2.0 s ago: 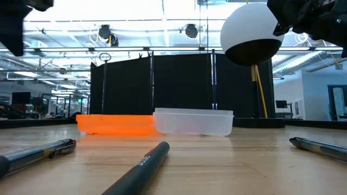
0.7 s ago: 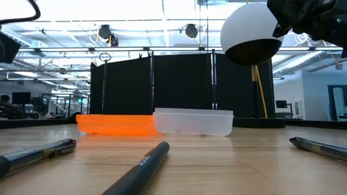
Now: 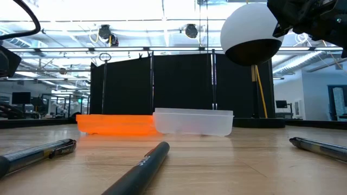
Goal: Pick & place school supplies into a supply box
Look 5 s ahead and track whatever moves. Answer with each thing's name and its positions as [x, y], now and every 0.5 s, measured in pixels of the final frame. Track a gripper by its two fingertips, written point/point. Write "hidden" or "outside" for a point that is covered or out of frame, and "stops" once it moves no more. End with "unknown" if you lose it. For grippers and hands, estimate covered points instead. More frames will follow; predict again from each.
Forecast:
reddish brown pencil: hidden hidden [3, 69] [89, 45] [157, 65] [176, 92] [176, 99] [176, 103] hidden hidden hidden
robot's left gripper: outside outside outside [148, 30]/[149, 29] [180, 72]/[181, 71] [192, 99]/[194, 98] [189, 101]/[191, 100] [184, 105]/[185, 105] [187, 121]/[188, 120] [188, 106]/[198, 101] [163, 22]/[164, 20]
robot's right gripper: [269, 17]/[269, 17] [269, 17]/[269, 17] [269, 17]/[269, 17] [269, 17]/[269, 17] [268, 20]/[268, 20] [268, 21]/[268, 21] [268, 21]/[268, 21] [268, 21]/[268, 21] [267, 22]/[267, 22] [267, 24]/[267, 24] [267, 25]/[267, 25]

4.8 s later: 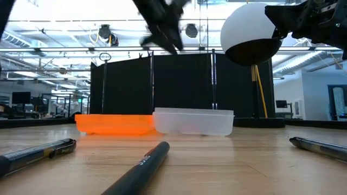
robot's left gripper: [179, 57]/[184, 52] [132, 5]/[132, 5] [104, 28]/[104, 28] [95, 61]/[95, 61] [98, 54]/[98, 54] [100, 56]/[99, 56] [100, 53]/[99, 53] stops
robot's right gripper: [267, 25]/[267, 25] [266, 26]/[266, 26] [262, 33]/[262, 33] [254, 53]/[254, 53] [227, 33]/[227, 33] [210, 9]/[210, 9] [269, 88]/[273, 90] [319, 137]/outside outside outside [241, 56]/[245, 60]

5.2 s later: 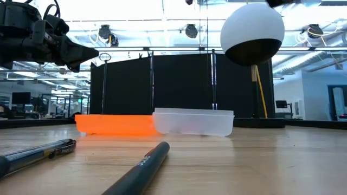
black gel pen: hidden hidden [184, 83] [190, 103] [195, 119] hidden hidden hidden hidden hidden hidden
robot's left gripper: [99, 53]/[99, 53] [99, 53]/[99, 52] [99, 50]/[98, 49] [99, 46]/[98, 45] [99, 46]/[98, 45] [99, 46]/[98, 45] [100, 54]/[99, 54] [99, 62]/[99, 62] [100, 70]/[99, 69] [97, 76]/[96, 75] [90, 50]/[90, 50]
robot's right gripper: [189, 2]/[192, 5] [163, 60]/[165, 62] [180, 103]/[182, 105] [187, 122]/[189, 123] [186, 121]/[190, 123] [175, 110]/[181, 115] [190, 32]/[191, 36] [227, 43]/[227, 43] [249, 32]/[249, 32] [269, 30]/[269, 30] [271, 29]/[271, 29]

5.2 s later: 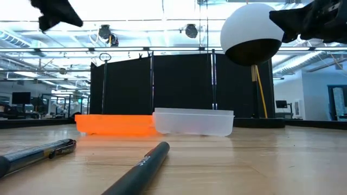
pink highlighter: hidden hidden hidden hidden hidden hidden hidden hidden [39, 77] [121, 40] [182, 79]
robot's left gripper: [85, 27]/[85, 27] [54, 25]/[54, 25] outside outside outside outside outside outside outside [147, 41]/[149, 39] [183, 87]/[185, 86]
robot's right gripper: [271, 26]/[271, 26] [277, 26]/[277, 26] [278, 19]/[278, 19] [278, 19]/[278, 19] [278, 21]/[278, 21] [278, 21]/[278, 21] [278, 21]/[278, 21] [277, 25]/[277, 25] [277, 28]/[277, 28] [276, 29]/[276, 29] [275, 39]/[275, 39]

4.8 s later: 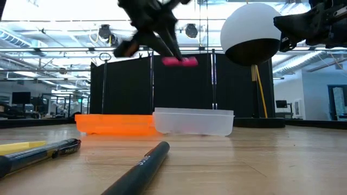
pink highlighter: [180, 62] [184, 104] [183, 113] [182, 121] hidden hidden hidden hidden hidden hidden hidden
robot's left gripper: [180, 65]/[182, 63] [185, 105]/[187, 104] [181, 113]/[183, 112] [181, 116]/[184, 115] [182, 116]/[189, 113] [203, 72]/[209, 60] [140, 5]/[141, 4] [126, 26]/[126, 26] [100, 21]/[100, 21] [100, 53]/[99, 52] [100, 67]/[99, 67]
robot's right gripper: [276, 34]/[276, 34] [275, 43]/[275, 43] [275, 42]/[275, 42] [275, 42]/[275, 42] [275, 42]/[275, 42] [275, 41]/[275, 41] [275, 41]/[275, 41] [275, 32]/[275, 32] [274, 47]/[274, 47] [258, 32]/[258, 32] [204, 5]/[204, 5]

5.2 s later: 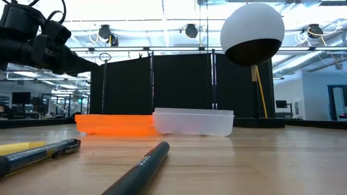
black marker: [139, 174] [139, 174] [139, 174] [139, 174] [138, 174] [135, 174] [164, 171] [215, 166] [265, 161] [245, 118] [178, 50]
robot's left gripper: [100, 67]/[99, 67] [99, 80]/[99, 80] [100, 77]/[100, 76] [100, 78]/[100, 77] [99, 80]/[98, 80] stops
robot's right gripper: outside outside [101, 109]/[141, 133] [56, 50]/[118, 93] [140, 85]/[183, 106] [118, 131]/[166, 152] outside outside outside [246, 152]/[249, 152] [175, 59]/[177, 60]

